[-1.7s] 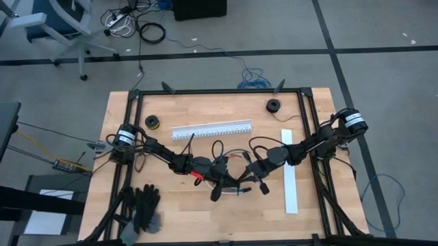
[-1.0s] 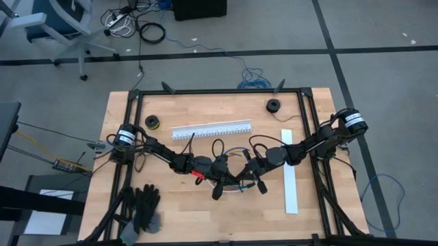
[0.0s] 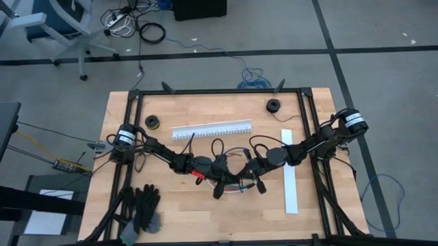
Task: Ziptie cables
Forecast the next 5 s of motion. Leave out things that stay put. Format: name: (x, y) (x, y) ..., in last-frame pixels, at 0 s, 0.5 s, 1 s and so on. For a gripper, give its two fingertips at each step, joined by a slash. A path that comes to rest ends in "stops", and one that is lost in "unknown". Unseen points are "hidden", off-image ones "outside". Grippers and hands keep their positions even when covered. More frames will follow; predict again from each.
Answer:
robot's left gripper: (241, 180)/(241, 180) (240, 182)/(240, 182) (239, 183)/(239, 183) (239, 182)/(239, 182) (239, 182)/(239, 182) (240, 180)/(240, 180) (241, 179)/(241, 180) (241, 179)/(241, 179) (241, 178)/(241, 182) (239, 176)/(240, 181) (237, 170)/(239, 174)
robot's right gripper: (234, 176)/(234, 176) (233, 167)/(233, 167) (238, 170)/(238, 170) (238, 177)/(237, 176) (235, 179)/(234, 175) (234, 177)/(234, 177) (234, 176)/(234, 176) (234, 175)/(234, 175) (234, 176)/(234, 176) (233, 175)/(233, 175) (232, 169)/(232, 169)

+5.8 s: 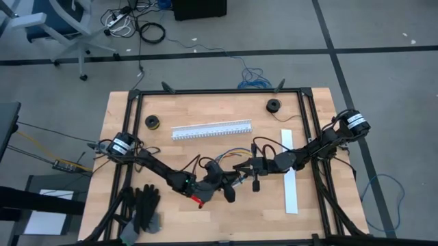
multicolored cable bundle: (228, 167) (228, 169) (228, 169) (228, 169) (228, 169) (230, 162) (235, 158) stops
robot's left gripper: (239, 172)/(239, 172) (237, 170)/(238, 171) (235, 175)/(235, 175) (228, 189)/(228, 190) (225, 196)/(225, 196) (217, 182)/(217, 182) (221, 160)/(221, 160) (222, 166)/(222, 166) (232, 176)/(232, 176) (232, 176)/(233, 178) (234, 176)/(235, 181)
robot's right gripper: (233, 167)/(233, 167) (233, 166)/(233, 166) (239, 154)/(239, 154) (255, 162)/(255, 162) (247, 169)/(247, 169) (245, 180)/(245, 180) (246, 188)/(246, 188) (248, 177)/(248, 177) (254, 169)/(254, 169) (249, 170)/(248, 168) (243, 169)/(243, 167)

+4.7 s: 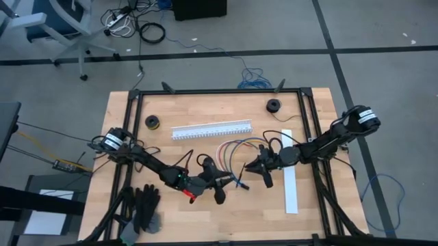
robot's right gripper: (245, 170)/(245, 168) (243, 169)/(243, 167) (243, 170)/(243, 168) (242, 164)/(242, 163) (242, 164)/(242, 163) (242, 164)/(242, 162) (238, 165)/(238, 163) (238, 168)/(238, 167) (238, 167)/(238, 167) (238, 166)/(238, 166) (236, 163)/(236, 163)

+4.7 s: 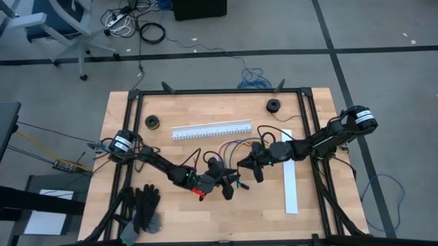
robot's left gripper: (238, 171)/(240, 174) (238, 167)/(240, 169) (241, 170)/(241, 170) (242, 174)/(242, 174) (242, 177)/(242, 177) (245, 184)/(245, 184) stops
robot's right gripper: (237, 165)/(237, 165) (236, 162)/(236, 162) (236, 163)/(236, 163) (237, 164)/(237, 164) (243, 171)/(243, 171) (246, 181)/(245, 180) (246, 180)/(244, 176) (247, 183)/(245, 180) (248, 186)/(246, 182) (247, 184)/(246, 181) (249, 181)/(248, 178)

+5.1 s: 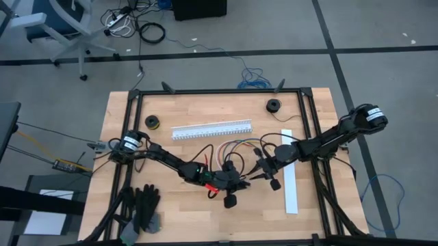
robot's left gripper: (246, 186)/(246, 186) (247, 186)/(247, 186) (247, 185)/(247, 185) (249, 186)/(249, 186) (251, 187)/(251, 192) (244, 175)/(245, 179) (243, 173)/(244, 176) (243, 175)/(244, 176) (245, 175)/(245, 176) (243, 176)/(243, 176) (242, 178)/(243, 178)

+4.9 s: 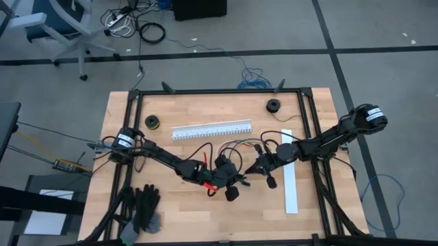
robot's right gripper: (245, 172)/(245, 172) (245, 169)/(245, 169) (245, 168)/(245, 168) (246, 168)/(246, 168) (249, 166)/(249, 166) (253, 164)/(253, 164) (257, 165)/(257, 165) (257, 165)/(257, 165) (257, 166)/(257, 166) (259, 169)/(260, 164) (258, 183)/(258, 178)

